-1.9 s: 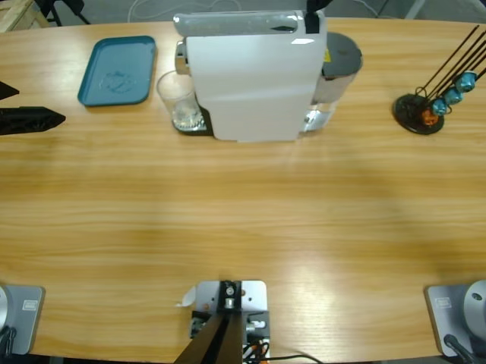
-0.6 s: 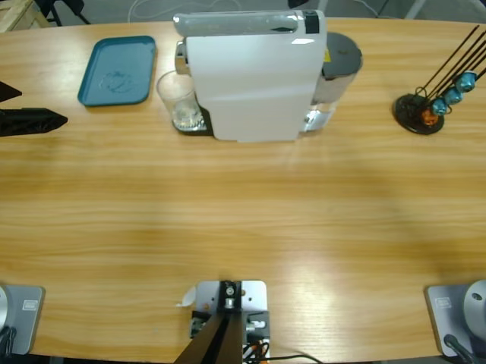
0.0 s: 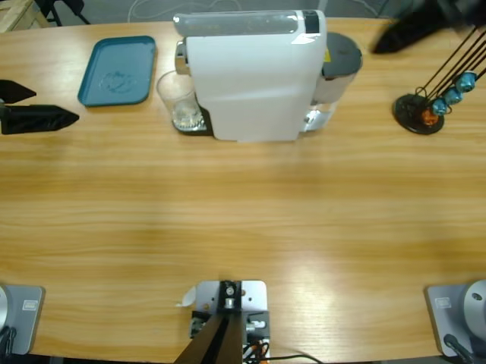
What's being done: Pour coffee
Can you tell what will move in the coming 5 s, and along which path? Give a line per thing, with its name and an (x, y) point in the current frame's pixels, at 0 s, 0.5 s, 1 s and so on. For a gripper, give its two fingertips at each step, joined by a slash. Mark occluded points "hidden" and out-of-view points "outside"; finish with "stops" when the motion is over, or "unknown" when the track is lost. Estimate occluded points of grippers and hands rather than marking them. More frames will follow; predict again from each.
robot's left gripper: (15, 90)/(57, 115) (40, 94)/(79, 120) (40, 113)/(77, 142) (37, 114)/(74, 144) (37, 114)/(74, 143) (37, 108)/(74, 138) (45, 111)/(79, 142) (30, 116)/(66, 145) (36, 113)/(73, 142) stops
robot's right gripper: (349, 3)/outside (447, 115)/(477, 62) (454, 119)/(483, 64) (426, 125)/(456, 74) (422, 122)/(452, 71) (422, 119)/(452, 70) (404, 124)/(435, 76) (404, 121)/(435, 74) (404, 121)/(435, 74) (404, 121)/(435, 73) (393, 124)/(424, 79)

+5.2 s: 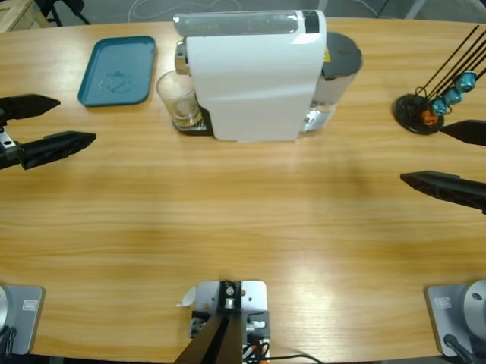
clear glass cup: (181, 100) (181, 100) (181, 100) (181, 100) (181, 100) (181, 100) (181, 100) (181, 100) (172, 97) (130, 82) (97, 69)
robot's left gripper: (39, 104)/(72, 140) (95, 97)/(117, 124) (124, 93)/(139, 115) (134, 94)/(150, 118) (145, 92)/(162, 116) (158, 81)/(175, 103) (167, 79)/(183, 100) (170, 82)/(180, 94) (168, 83)/(178, 95) (138, 72)/(148, 82) (78, 54)/(85, 56)

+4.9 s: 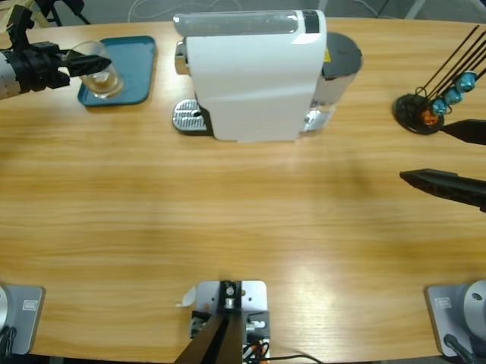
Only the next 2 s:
robot's left gripper: (81, 57)/(88, 59) (88, 53)/(94, 54) (81, 55)/(107, 59) (79, 60)/(107, 64) (5, 22)/(53, 47)
robot's right gripper: (389, 121)/(422, 79) (389, 121)/(422, 79) (389, 120)/(423, 79) (389, 120)/(423, 79) (376, 119)/(411, 83)

